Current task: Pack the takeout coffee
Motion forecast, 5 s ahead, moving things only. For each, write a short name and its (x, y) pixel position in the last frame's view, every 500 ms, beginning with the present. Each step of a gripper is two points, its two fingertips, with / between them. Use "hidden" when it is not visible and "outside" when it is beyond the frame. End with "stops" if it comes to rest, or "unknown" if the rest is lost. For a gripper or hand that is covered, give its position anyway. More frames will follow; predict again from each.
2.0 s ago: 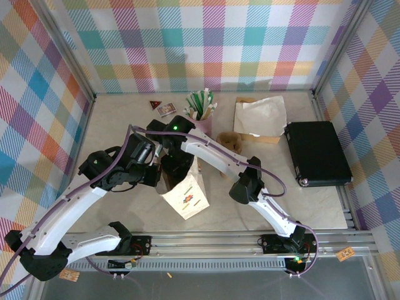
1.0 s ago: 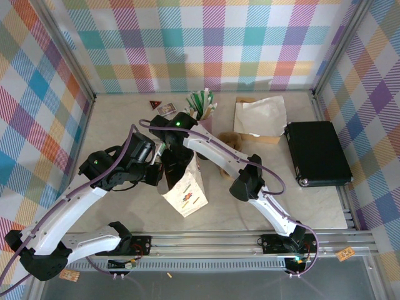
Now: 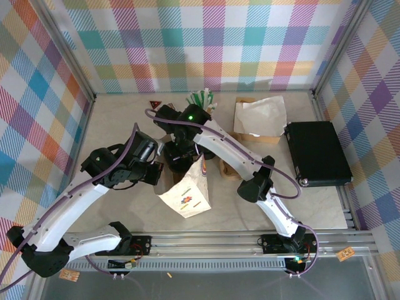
black lidded coffee cup: (180, 163) (181, 160) (181, 157) (182, 157) (183, 157) (184, 154) (189, 152) (190, 150) (193, 146) (194, 140) (193, 136)
robot's left gripper: (157, 172)/(157, 172) (154, 167)/(158, 169) (149, 161)/(165, 167) (151, 156)/(165, 165) (151, 159)/(162, 176) (163, 157)/(170, 180) (167, 141)/(177, 167) (178, 144)/(185, 164) (183, 142)/(190, 159) (184, 139)/(192, 155) (184, 136)/(193, 151)
robot's right gripper: (175, 160)/(190, 155) (175, 157)/(190, 151) (175, 155)/(191, 150) (182, 150)/(198, 147) (184, 154)/(200, 151) (188, 152)/(202, 144) (195, 153)/(209, 145) (193, 153)/(206, 144) (195, 148)/(210, 138) (197, 149)/(213, 136) (198, 147)/(213, 133)

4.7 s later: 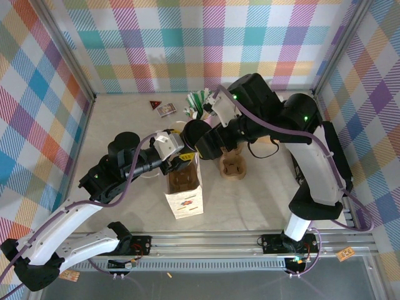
black lidded coffee cup: (193, 137) (193, 136) (193, 136) (193, 135) (192, 135) (190, 132) (182, 134) (178, 145) (180, 150) (182, 154) (182, 160)
robot's left gripper: (184, 137)/(192, 152) (185, 136)/(194, 151) (186, 136)/(194, 151) (186, 138)/(195, 152) (181, 132)/(196, 153) (153, 135)/(173, 156) (136, 141)/(153, 145) (149, 153)/(161, 155) (155, 161)/(167, 162) (160, 167)/(160, 167) (158, 170)/(163, 170)
robot's right gripper: (199, 148)/(214, 135) (197, 145)/(213, 132) (196, 141)/(213, 128) (195, 142)/(210, 129) (195, 140)/(208, 128) (194, 135)/(208, 124) (183, 136)/(197, 126) (178, 146)/(191, 137) (178, 152)/(191, 142) (176, 151)/(191, 143) (173, 156)/(187, 149)

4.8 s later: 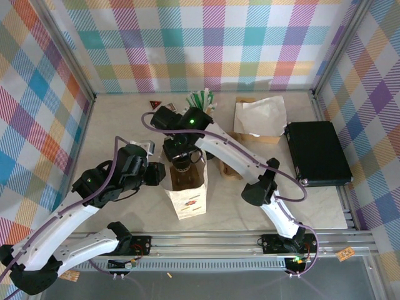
black lidded coffee cup: (181, 159) (183, 161) (183, 162) (180, 164) (178, 166) (177, 167) (176, 169) (176, 170) (177, 172) (175, 169) (174, 168)
robot's right gripper: (174, 154)/(188, 148) (174, 155)/(188, 149) (179, 154)/(194, 149) (174, 152)/(190, 148) (170, 158)/(185, 152) (170, 162)/(184, 155) (171, 167)/(185, 160) (167, 167)/(181, 160) (170, 168)/(184, 162) (165, 163)/(179, 157) (166, 164)/(180, 158)

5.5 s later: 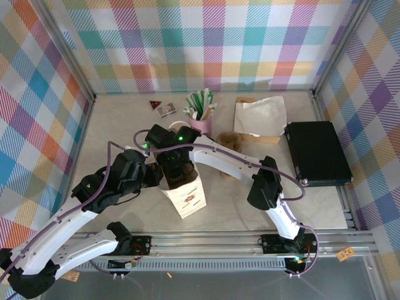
white paper bag: (181, 178) (180, 178) (180, 178) (180, 177) (179, 176) (180, 176) (178, 176) (177, 175) (176, 174) stops
robot's left gripper: (161, 170)/(161, 170) (159, 171)/(159, 171) (159, 171)/(160, 171) (159, 171)/(159, 171) (158, 169)/(158, 169) (158, 170)/(158, 170) (158, 169)/(158, 169) (157, 168)/(157, 168) (156, 167)/(157, 167) (148, 165)/(163, 162) (136, 140)/(155, 138)
robot's right gripper: (166, 166)/(179, 159) (167, 168)/(180, 160) (168, 170)/(180, 162) (166, 170)/(181, 161) (164, 169)/(183, 157) (164, 170)/(185, 157) (164, 168)/(185, 156) (164, 162)/(185, 152) (159, 154)/(179, 145) (161, 139)/(181, 130) (187, 110)/(208, 105)

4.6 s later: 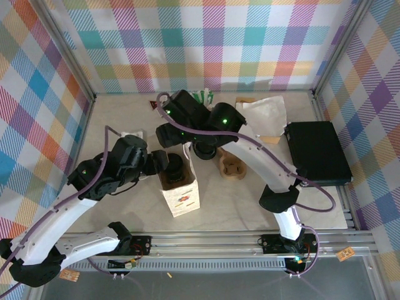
robot's left gripper: (147, 159)/(164, 157) (132, 133)/(151, 131) (145, 109)/(163, 108) (148, 98)/(166, 95) (145, 108)/(161, 104) (140, 114)/(156, 110) (139, 113)/(156, 108) (139, 116)/(156, 110) (139, 115)/(156, 110) (139, 115)/(155, 110) (139, 112)/(155, 107)
robot's right gripper: (165, 133)/(185, 125) (196, 103)/(217, 99) (251, 93)/(265, 94) (224, 95)/(228, 94) (209, 98)/(214, 97) (204, 108)/(209, 107) (205, 102)/(212, 101) (205, 104)/(212, 103) (207, 104)/(211, 104) (209, 104)/(209, 104) (212, 92)/(212, 92)

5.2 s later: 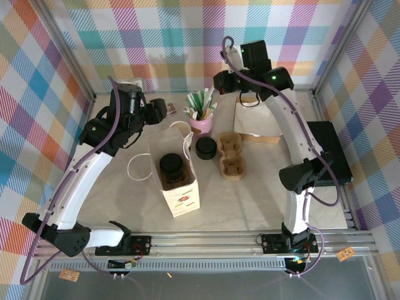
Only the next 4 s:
white wrapped straw: (208, 103) (209, 91) (209, 96) (188, 124) (174, 146) (172, 162) (171, 177) hidden hidden
robot's left gripper: (144, 107)/(160, 104) (142, 96)/(158, 95) (124, 103)/(141, 103) (127, 109)/(143, 109) (128, 114)/(144, 113) (130, 117)/(145, 116) (136, 118)/(152, 118) (136, 119)/(153, 119) (139, 117)/(156, 119)
robot's right gripper: (215, 82)/(215, 82) (217, 64)/(218, 63) (222, 67)/(222, 67) (194, 100)/(194, 99) (177, 124)/(178, 123) (171, 149)/(171, 149) (170, 172)/(171, 171) (168, 174)/(173, 171) (168, 163)/(173, 159)

